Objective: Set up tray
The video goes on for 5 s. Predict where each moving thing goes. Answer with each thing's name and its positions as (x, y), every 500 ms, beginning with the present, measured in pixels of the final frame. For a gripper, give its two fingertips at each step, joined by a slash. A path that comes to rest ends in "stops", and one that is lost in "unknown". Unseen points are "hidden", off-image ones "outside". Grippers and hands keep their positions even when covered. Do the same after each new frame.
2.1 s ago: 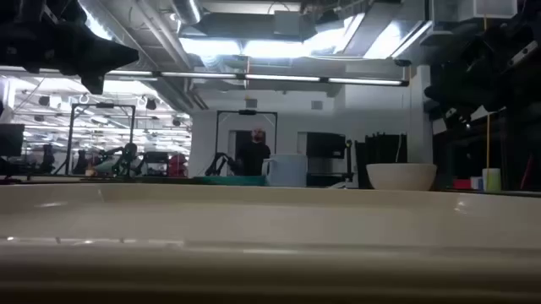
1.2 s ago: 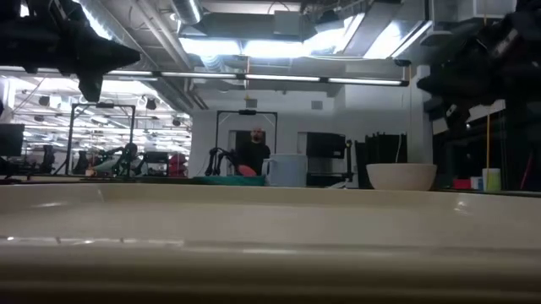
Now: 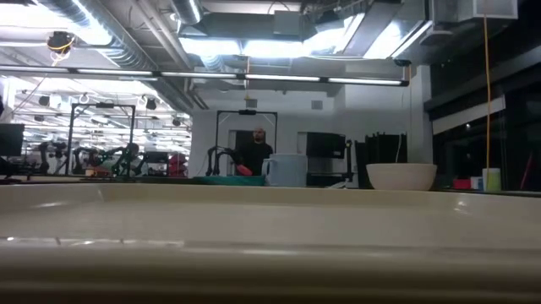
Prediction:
robot's left gripper: outside outside outside outside outside (204, 19)/(204, 18) (212, 37)/(212, 37) (235, 56)/(235, 56) (254, 71)/(254, 71) (260, 82)/(260, 82) (267, 118)/(271, 114)
robot's right gripper: outside outside outside outside (333, 18)/(333, 19) (320, 40)/(320, 41) (314, 55)/(315, 55) (316, 75)/(317, 77) (324, 55)/(324, 57) (336, 20)/(336, 21) outside

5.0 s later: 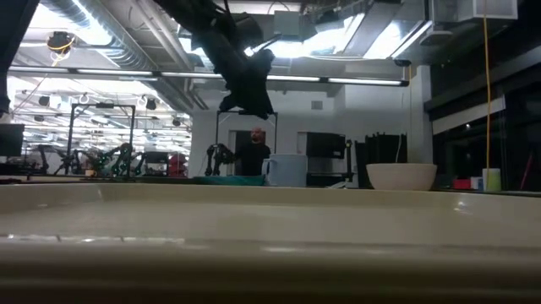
robot's left gripper: (267, 118)/(271, 114) (262, 128)/(270, 127) (263, 149)/(272, 149) (261, 151)/(270, 152) (272, 151)/(281, 151) (256, 155)/(266, 156) (252, 155)/(268, 155) (260, 158)/(276, 158) (259, 162)/(274, 163) (267, 171)/(282, 170) (276, 167)/(278, 167)

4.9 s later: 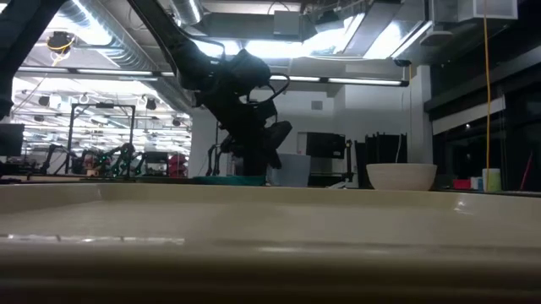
light blue mug: (289, 171) (305, 137) (281, 82) (223, 73) (150, 126) (141, 158) (151, 163) (141, 162) stops
robot's left gripper: (276, 167)/(278, 167) (292, 128)/(294, 128) (259, 71)/(261, 69) (176, 50)/(175, 47) (98, 107)/(93, 104) (100, 141)/(95, 140) (107, 158)/(103, 157) (96, 155)/(91, 154) (98, 151)/(92, 149) (101, 151)/(92, 149) (103, 155)/(95, 153)

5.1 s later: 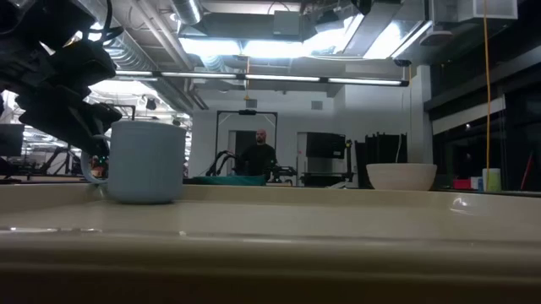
robot's left gripper: (104, 155)/(94, 153) (106, 154)/(86, 145) (123, 127)/(113, 119) (167, 38)/(169, 28) (187, 9)/outside (193, 12)/(202, 5) (191, 8)/(200, 2) (191, 8)/(200, 1) (191, 8)/(200, 2) (191, 11)/(199, 5) (189, 17)/(197, 12)
robot's right gripper: outside outside outside (321, 0)/(321, 1) (304, 26)/(304, 26) (295, 67)/(296, 67) (294, 84)/(294, 84) (275, 105)/(276, 106) (271, 104)/(277, 117) (274, 111)/(281, 126) (267, 104)/(273, 120)

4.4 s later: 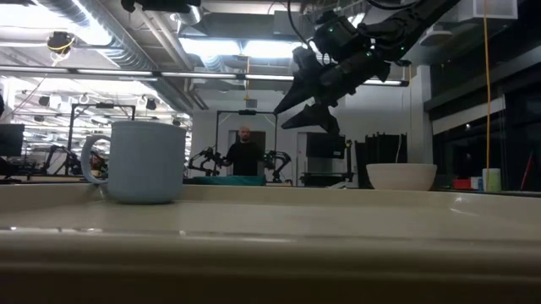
robot's left gripper: (191, 11)/(199, 5) (189, 17)/(198, 12) (189, 18)/(198, 11) (173, 42)/(180, 38) (174, 54)/(178, 51) (185, 55)/(189, 51) (187, 54)/(191, 51) (188, 55)/(191, 52) (188, 54)/(192, 51) (189, 53)/(192, 50) (184, 54)/(188, 51)
robot's right gripper: (275, 113)/(283, 128) (268, 107)/(275, 122) (238, 15)/(240, 33) outside outside (260, 8)/(260, 8) (263, 62)/(264, 62) (264, 101)/(264, 101) (264, 112)/(264, 112) (267, 130)/(267, 130) (263, 143)/(263, 145)

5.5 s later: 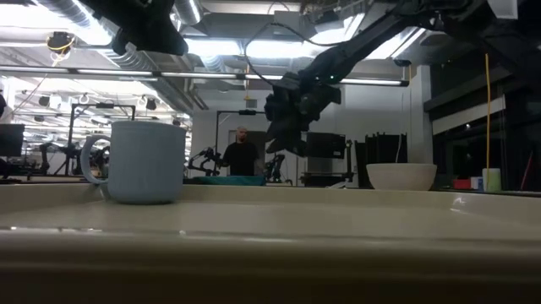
robot's right gripper: (265, 141)/(268, 153) (262, 143)/(269, 163) (260, 156)/(269, 177) (260, 161)/(272, 181) (256, 159)/(265, 178) (253, 168)/(262, 181) (247, 152)/(258, 172) (245, 144)/(257, 167) (246, 149)/(259, 172) (257, 155)/(271, 175) (242, 40)/(244, 58)

